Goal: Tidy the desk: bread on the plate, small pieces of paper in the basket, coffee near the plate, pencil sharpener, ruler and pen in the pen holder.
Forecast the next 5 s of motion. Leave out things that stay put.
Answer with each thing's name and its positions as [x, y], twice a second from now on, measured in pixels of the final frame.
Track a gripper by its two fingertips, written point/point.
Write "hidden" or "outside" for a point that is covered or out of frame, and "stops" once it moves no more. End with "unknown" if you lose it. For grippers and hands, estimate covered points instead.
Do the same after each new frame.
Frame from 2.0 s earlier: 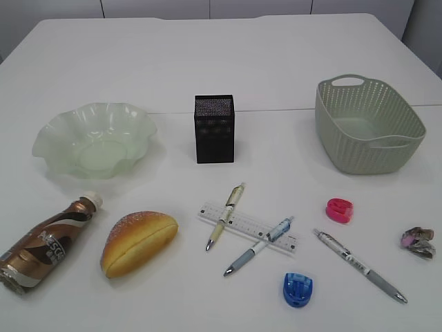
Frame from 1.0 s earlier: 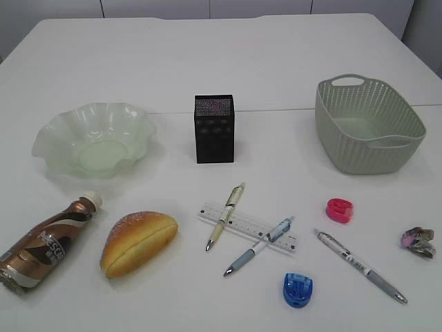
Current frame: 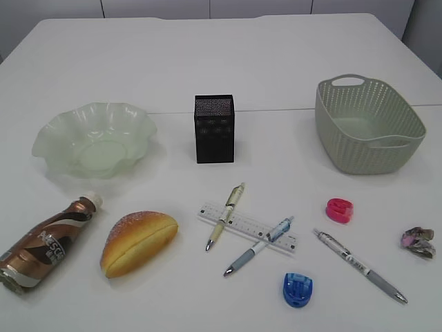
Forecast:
robot's left gripper: outside outside outside [60, 97]/[91, 114] [92, 150]/[127, 169] [110, 179]/[139, 207] [122, 195]/[148, 223] [123, 210]/[149, 238] [127, 218]/[152, 246] [127, 229]/[151, 256] [130, 238]/[141, 250]

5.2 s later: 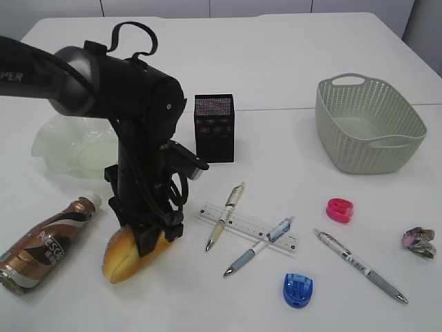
bread roll: [139, 248] [147, 213] [100, 123] [93, 109] [85, 94] [80, 88] [89, 112] [89, 117] [90, 122] [90, 125] [90, 121]
robot's left gripper: [134, 238]/[144, 249] [143, 205]/[156, 214] [93, 114]/[109, 124] outside [42, 28]/[60, 30] [76, 79]/[92, 81] [83, 106]/[98, 107] [83, 115]/[99, 117] [82, 119]/[100, 121] [78, 120]/[107, 123] [79, 112]/[108, 117]

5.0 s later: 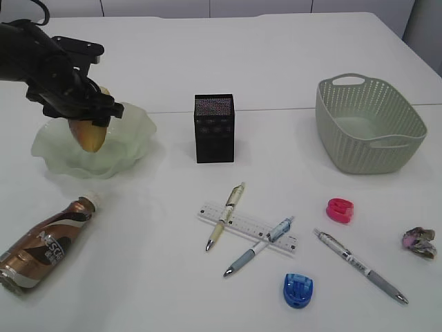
bread roll: [90, 120] [94, 128] [89, 140] stops
robot's left gripper: [79, 112]/[108, 117] [72, 114]/[110, 119] [50, 73]/[91, 79] [3, 102]/[47, 108] outside/[22, 85] outside outside stops
robot's right gripper: outside outside outside outside outside outside [423, 219]/outside [402, 217]/[438, 210] [418, 230]/outside [411, 237]/outside [408, 238]/outside

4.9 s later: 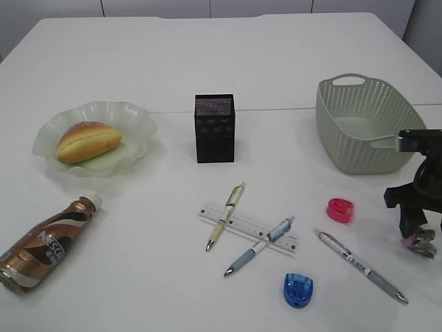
crumpled paper ball: [419, 242] [419, 242] [421, 241] [424, 237] [428, 241] [436, 221] [438, 186] [429, 127] [421, 68] hidden hidden
robot's right gripper: [408, 235]/outside [406, 248]/[441, 247] [405, 245]/[438, 244] [416, 245]/[427, 244] [426, 251]/[427, 251] [439, 254]/[440, 254] outside outside [424, 58]/[425, 58] [399, 81]/[400, 81] [380, 84]/[404, 82]

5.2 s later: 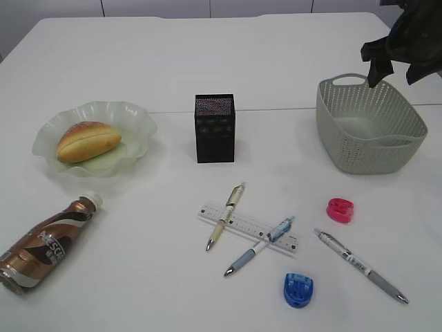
robot's right gripper: [374, 84]/[409, 80] [388, 31]/[427, 30] outside outside outside outside outside outside outside outside outside

